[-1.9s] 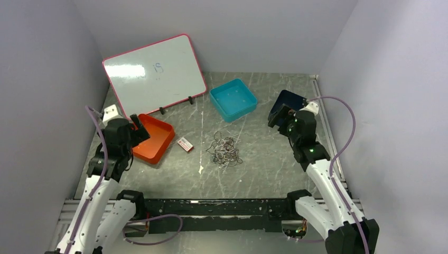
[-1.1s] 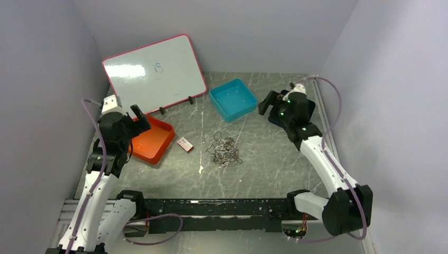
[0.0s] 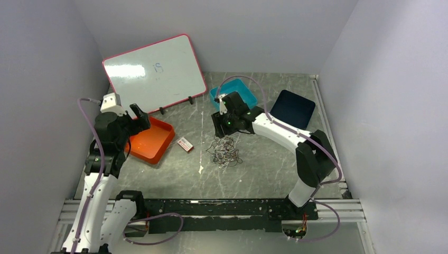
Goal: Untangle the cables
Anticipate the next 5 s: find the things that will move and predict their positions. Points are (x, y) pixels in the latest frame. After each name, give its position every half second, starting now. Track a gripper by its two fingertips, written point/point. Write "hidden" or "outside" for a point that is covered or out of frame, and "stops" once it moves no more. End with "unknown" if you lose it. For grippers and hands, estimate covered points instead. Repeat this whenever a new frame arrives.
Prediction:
black cable: (223, 147) (223, 147) (223, 147) (222, 142) (221, 137) (221, 131) (221, 126) (221, 124) (220, 122) (218, 114) (217, 96)
robot's left gripper: (127, 120)/(146, 114) (130, 116)/(149, 111) (130, 118)/(149, 112) (137, 114)/(157, 113) (164, 116)/(179, 120) (189, 123)/(202, 130) (200, 124)/(212, 132) (207, 133)/(219, 142) (219, 119)/(231, 131) (227, 123)/(234, 129) (228, 133)/(233, 138)
robot's right gripper: (216, 135)/(225, 131) (217, 136)/(222, 134) (218, 134)/(218, 134) (218, 125)/(218, 125) (218, 115)/(218, 115) (220, 100)/(220, 100) (224, 95)/(224, 95) (223, 93)/(223, 93) (220, 93)/(220, 93) (220, 85)/(220, 85) (226, 66)/(226, 66)

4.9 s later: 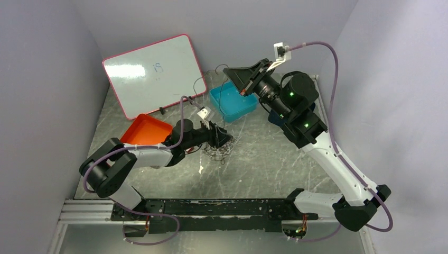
black cable: (216, 98) (223, 80) (222, 60) (228, 54) (234, 64) (244, 78) (239, 75) (232, 85) (231, 74) (231, 73) (230, 88)
robot's left gripper: (228, 132)/(233, 137) (228, 135)/(232, 140) (228, 140)/(231, 142) (226, 141)/(230, 145) (213, 126)/(222, 134) (186, 119)/(203, 125) (178, 126)/(196, 130) (176, 127)/(195, 130) stops
robot's right gripper: (225, 68)/(225, 68) (236, 45)/(236, 45) (236, 30)/(236, 30) (247, 14)/(247, 14) (244, 36)/(244, 36) (254, 45)/(254, 45) (242, 47)/(242, 47) (236, 61)/(236, 61) (233, 54)/(233, 54) (236, 35)/(236, 35) (233, 68)/(233, 68)

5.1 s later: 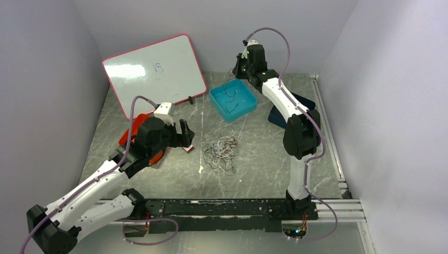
robot's left gripper: (175, 130)/(193, 132) (177, 131)/(195, 134) (184, 132)/(201, 136) (194, 134)/(209, 138) (195, 133)/(210, 136) (195, 132)/(210, 136) (195, 132)/(210, 136) (195, 132)/(210, 135) (196, 127)/(210, 132) stops
robot's right gripper: (234, 71)/(234, 71) (236, 85)/(243, 85) (231, 98)/(239, 97) (235, 140)/(241, 139) (233, 143)/(238, 142) (231, 140)/(235, 139) (229, 142)/(233, 141) (232, 135)/(232, 135) (230, 129)/(233, 127) (226, 138)/(232, 133) (225, 135)/(230, 130)

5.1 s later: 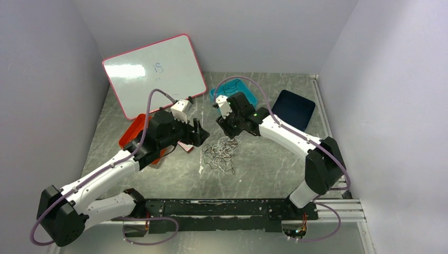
robot's right gripper: (226, 134)/(231, 128) (225, 140)/(230, 134) (226, 142)/(230, 137) (228, 139)/(228, 139) (227, 130)/(227, 130) (226, 140)/(226, 140) (225, 141)/(226, 140) (226, 141)/(226, 140) (226, 139)/(226, 139) (224, 140)/(226, 138) (225, 144)/(228, 141)

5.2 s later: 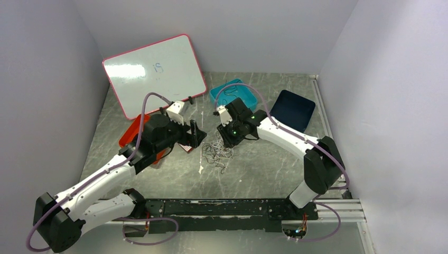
brown cable: (222, 147) (222, 147) (222, 145) (221, 142) (221, 144) (220, 145) (219, 146) (218, 139) (223, 122) (224, 118) (222, 117)
white cable: (219, 149) (219, 149) (220, 147) (219, 145) (218, 147) (217, 148) (215, 148) (214, 145) (220, 138) (228, 141) (233, 145)
robot's left gripper: (190, 127)/(206, 133) (190, 127)/(205, 133) (190, 127)/(205, 133) (192, 124)/(207, 132) (199, 132)/(212, 142) (210, 137)/(212, 139) (202, 134)/(202, 134) (192, 135)/(192, 135) (192, 141)/(193, 141) (189, 130)/(200, 134) (196, 109)/(207, 119)
robot's right gripper: (225, 146)/(229, 143) (224, 146)/(228, 144) (226, 140)/(226, 140) (223, 134)/(223, 134) (220, 137)/(220, 137) (219, 138)/(219, 138) (222, 140)/(222, 140) (222, 133)/(222, 133) (230, 94)/(230, 94) (227, 93)/(227, 93) (220, 88)/(220, 88)

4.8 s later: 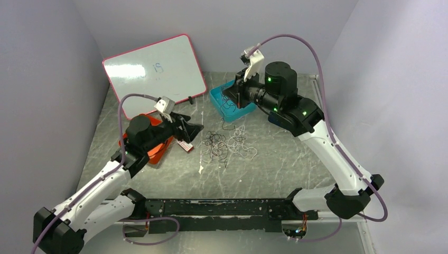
brown cable: (224, 119) (218, 114) (212, 100) (207, 78) (210, 69) (214, 65) (221, 63) (229, 62) (238, 57) (256, 47) (277, 34)
robot's left gripper: (190, 117)/(203, 125) (205, 101)/(215, 112) (218, 102)/(224, 109) (229, 113)/(231, 116) (225, 134)/(226, 136) (221, 151)/(223, 153) (214, 151)/(218, 155) (199, 142)/(211, 147) (187, 146)/(202, 147) (181, 147)/(198, 146) (184, 142)/(201, 143)
robot's right gripper: (223, 91)/(223, 91) (212, 86)/(212, 86) (205, 75)/(205, 75) (201, 44)/(201, 44) (209, 21)/(209, 21) (215, 10)/(215, 10) (229, 5)/(229, 5) (245, 1)/(245, 1) outside outside outside

